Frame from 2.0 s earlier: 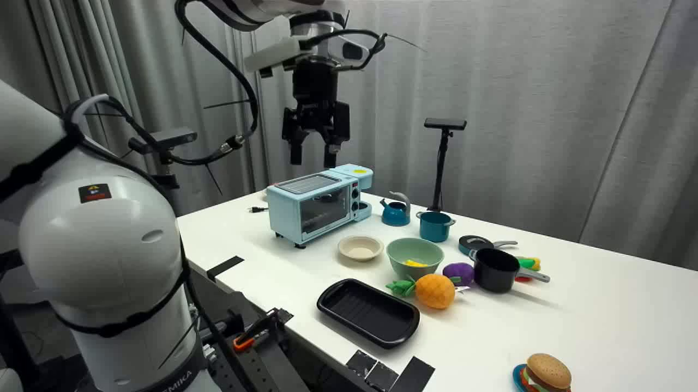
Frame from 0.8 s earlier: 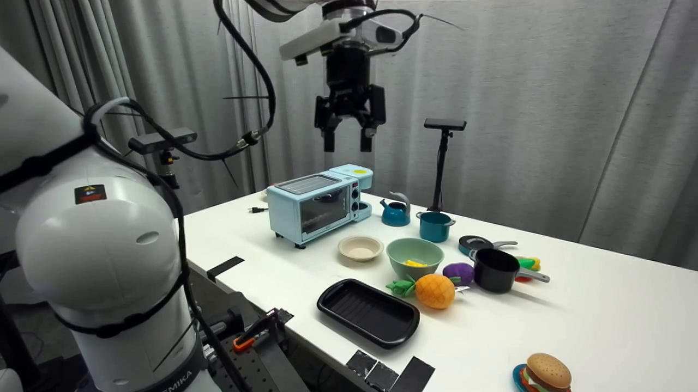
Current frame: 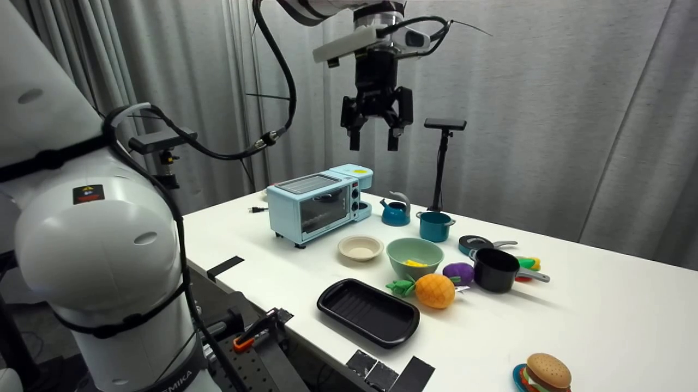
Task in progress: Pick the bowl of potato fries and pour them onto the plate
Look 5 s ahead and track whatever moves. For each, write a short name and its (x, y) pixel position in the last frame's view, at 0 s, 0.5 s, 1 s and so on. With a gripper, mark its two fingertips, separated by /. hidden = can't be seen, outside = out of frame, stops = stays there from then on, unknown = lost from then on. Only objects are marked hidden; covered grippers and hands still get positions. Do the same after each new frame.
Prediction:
gripper: (393, 150)/(358, 151) (415, 178)/(382, 175) (435, 202)/(403, 196) (442, 202)/(411, 196) (444, 218)/(413, 211) (445, 234)/(416, 226) (448, 244)/(420, 236) (447, 260)/(419, 250) (447, 265)/(420, 255) (442, 265)/(418, 257) (438, 265)/(429, 262)

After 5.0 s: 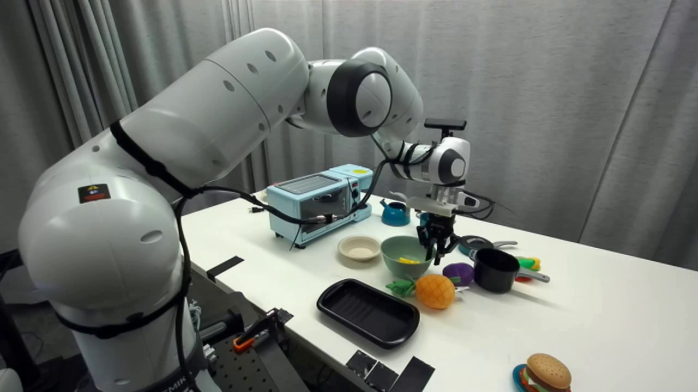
green bowl: (408, 257) (411, 251) (413, 247) (407, 226) (398, 215) (389, 214) (384, 212) stops
pile of yellow fries: (409, 262) hidden hidden hidden hidden (386, 218) (384, 217) (381, 219) (377, 223) stops
single yellow fry: (408, 261) hidden hidden hidden hidden (385, 217) (382, 218) (379, 220) (375, 225) stops
gripper: (438, 265)/(429, 262) (435, 257)/(432, 256) (436, 252)/(434, 251) (434, 228)/(431, 227) (420, 216)/(418, 215) (409, 212)/(407, 212) (406, 204)/(404, 205) (403, 201)/(401, 202) (399, 201)/(396, 202) stops

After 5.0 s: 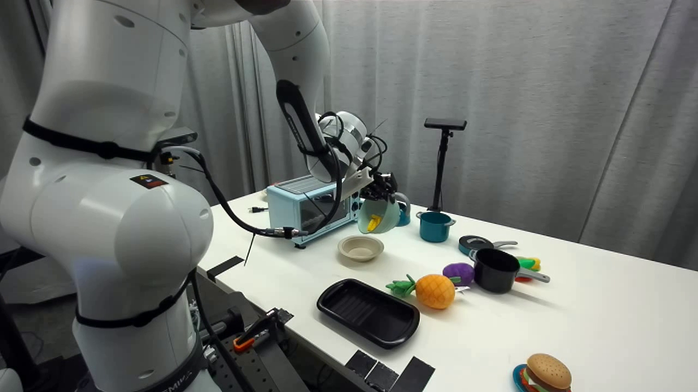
green bowl: (380, 215) (377, 215) (370, 210) (371, 208) (373, 211) (374, 212) (378, 208) (383, 204) (387, 201) (404, 196) (416, 202)
pile of yellow fries: (375, 223) (373, 224) (365, 220) (367, 218) (368, 223) (368, 226) (366, 231) (362, 240) (359, 248) stops
single yellow fry: (372, 226) (370, 227) (363, 222) (365, 220) (365, 225) (362, 232) (352, 245) (339, 264) (326, 284) (321, 292) (321, 292)
gripper: (394, 201)/(392, 202) (393, 202)/(391, 203) (385, 197)/(383, 198) (383, 190)/(381, 191) (383, 195)/(381, 197) (384, 195)/(382, 196) (382, 188)/(381, 189) (384, 184)/(382, 186) (388, 182)/(387, 184) (414, 179)/(412, 180) (433, 191)/(431, 191)

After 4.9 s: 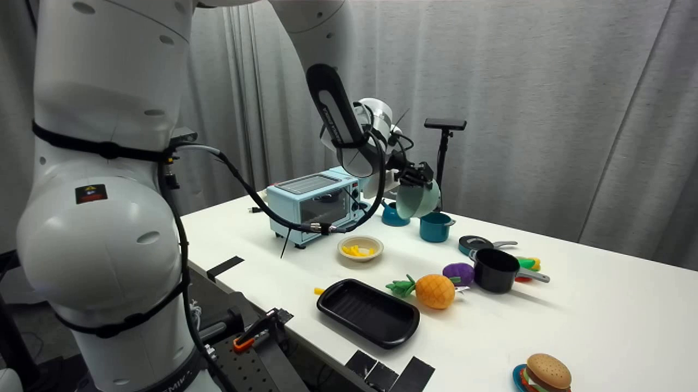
green bowl: (418, 198) (412, 211) (416, 225) (408, 222) (409, 226) (415, 242) (415, 246) (410, 247) (407, 251) (396, 247) (393, 246)
gripper: (431, 186)/(429, 187) (429, 210)/(427, 209) (433, 231)/(431, 230) (426, 230)/(424, 229) (425, 236)/(423, 234) (434, 252)/(432, 250) (431, 254)/(429, 253) (425, 256)/(423, 254) (424, 257)/(422, 256) (410, 258)/(408, 256) (407, 266)/(401, 260)

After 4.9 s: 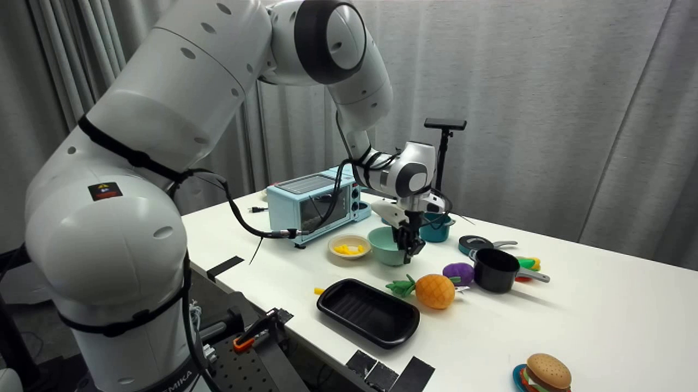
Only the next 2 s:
gripper: (407, 263)/(401, 258) (416, 273)/(402, 260) (427, 254)/(410, 240) (423, 230)/(404, 217) (407, 218)/(387, 206)

